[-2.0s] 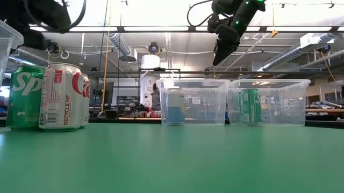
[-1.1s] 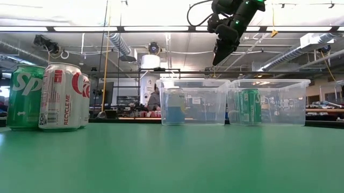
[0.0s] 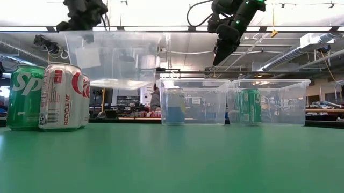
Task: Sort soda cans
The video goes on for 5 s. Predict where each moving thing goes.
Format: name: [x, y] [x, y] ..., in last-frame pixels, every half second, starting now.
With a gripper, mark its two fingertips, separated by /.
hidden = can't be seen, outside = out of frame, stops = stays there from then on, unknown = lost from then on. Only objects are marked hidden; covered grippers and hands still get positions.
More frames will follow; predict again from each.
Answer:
clear plastic bin: [111, 59] [108, 84] [110, 94] [113, 96] [114, 98] [113, 99] stops
robot's left gripper: [90, 44]/[91, 43] [85, 64]/[86, 63] [88, 74]/[90, 74] [86, 72]/[92, 69] [112, 45]/[114, 44] [122, 17]/[122, 16] [117, 21]/[117, 21] [131, 54]/[131, 54] [138, 79]/[138, 79] [134, 84]/[134, 84] [114, 89]/[114, 89]
robot's right gripper: [214, 65]/[214, 65] [211, 63]/[211, 63] [200, 54]/[200, 54] [194, 49]/[194, 49] [155, 55]/[155, 55] [130, 70]/[130, 70] [140, 66]/[140, 66] [170, 47]/[170, 47] [188, 52]/[188, 52] [203, 43]/[203, 43] [205, 36]/[205, 36]

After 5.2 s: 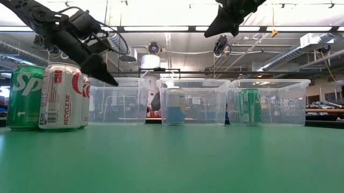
silver Diet Coke can: [60, 97] [60, 97] [60, 97] [60, 97] [61, 97] [62, 97] [72, 97] [74, 98] stops
robot's left gripper: [118, 85]/[118, 85] [122, 44]/[122, 44] [123, 36]/[123, 36] [123, 37]/[123, 37] [123, 38]/[123, 38] [123, 38]/[123, 38] [122, 41]/[122, 41] [123, 37]/[123, 37] [123, 38]/[123, 38] [121, 24]/[121, 24] [109, 19]/[109, 19]
robot's right gripper: [205, 36]/[205, 36] [163, 49]/[163, 50] [99, 43]/[106, 56] [60, 57]/[80, 75] [60, 57]/[79, 75] [67, 71]/[82, 82] [102, 81]/[109, 87] [74, 53]/[88, 68] [67, 59]/[83, 73] [99, 37]/[109, 47] [148, 67]/[148, 67]

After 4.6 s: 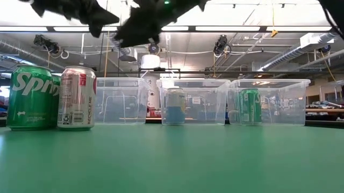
silver Diet Coke can: [77, 98] [77, 98] [77, 98] [77, 98] [77, 98] [77, 98] [77, 98] [90, 80] [111, 49] [114, 53] [105, 82]
robot's left gripper: [119, 20]/[119, 20] [108, 19]/[108, 19] [87, 21]/[86, 19] [88, 50]/[73, 36] [90, 68]/[68, 55] [95, 70]/[74, 58] [86, 86]/[63, 77] [94, 79]/[79, 72] [112, 33]/[115, 24] [104, 51]/[114, 45] [98, 77]/[110, 75]
robot's right gripper: [116, 40]/[122, 46] [151, 76]/[151, 76] [163, 65]/[163, 65] [163, 62]/[163, 62] stops

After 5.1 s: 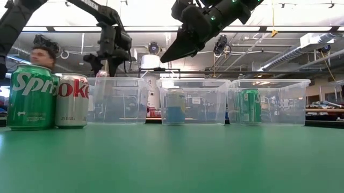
silver Diet Coke can: [103, 88] [110, 98] [107, 102] [102, 105] [103, 99] [102, 101] [101, 106] stops
robot's left gripper: [98, 79]/[109, 79] [104, 89]/[116, 88] [100, 99]/[111, 99] [96, 97]/[109, 99] [100, 85]/[110, 87] [100, 93]/[110, 95] [97, 93]/[107, 96] [96, 84]/[106, 86] [121, 70]/[124, 70] [115, 54]/[115, 54] [113, 57]/[113, 57]
robot's right gripper: [162, 61]/[162, 61] [162, 60]/[162, 60] [160, 57]/[160, 57] [159, 56]/[159, 56] [158, 55]/[158, 55] [158, 53]/[158, 53] [157, 52]/[157, 52] [157, 52]/[157, 52] [158, 53]/[158, 53] [156, 50]/[156, 50] [150, 47]/[150, 47]

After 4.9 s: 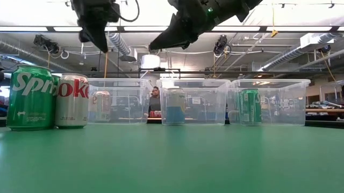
silver Diet Coke can: [73, 101] [73, 101] [73, 101] [73, 101] [73, 101] [73, 101] [78, 101] [95, 83] [115, 56] [104, 64] [91, 85]
robot's left gripper: [107, 54]/[107, 53] [95, 56]/[96, 51] [79, 63]/[83, 55] [74, 70]/[75, 65] [77, 75]/[75, 71] [68, 85]/[64, 84] [74, 87]/[71, 86] [88, 69]/[89, 66] [103, 47]/[109, 42] [93, 54]/[100, 52] [79, 74]/[87, 74]

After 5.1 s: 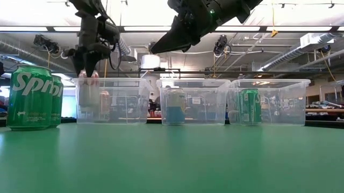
clear plastic bin: [112, 100] [112, 100] [112, 100] [108, 99] [106, 98] [105, 99] [105, 99] [106, 99] [109, 100] stops
silver Diet Coke can: [89, 90] [91, 101] [94, 105] [89, 105] [85, 106] [85, 106] [84, 106] [86, 106] [91, 105] stops
robot's left gripper: [79, 77]/[87, 77] [83, 89]/[90, 89] [85, 96]/[93, 97] [81, 96]/[92, 98] [79, 94]/[88, 98] [93, 79]/[103, 81] [120, 52]/[123, 51] [119, 20]/[119, 20] [110, 31]/[110, 31] stops
robot's right gripper: [153, 51]/[153, 51] [152, 49]/[152, 49] [152, 50]/[152, 50] [152, 50]/[152, 50] [151, 49]/[151, 49] [148, 43]/[148, 43] [113, 54]/[113, 54] [118, 83]/[118, 83] [134, 89]/[134, 89] [125, 85]/[125, 85] [146, 55]/[146, 55]

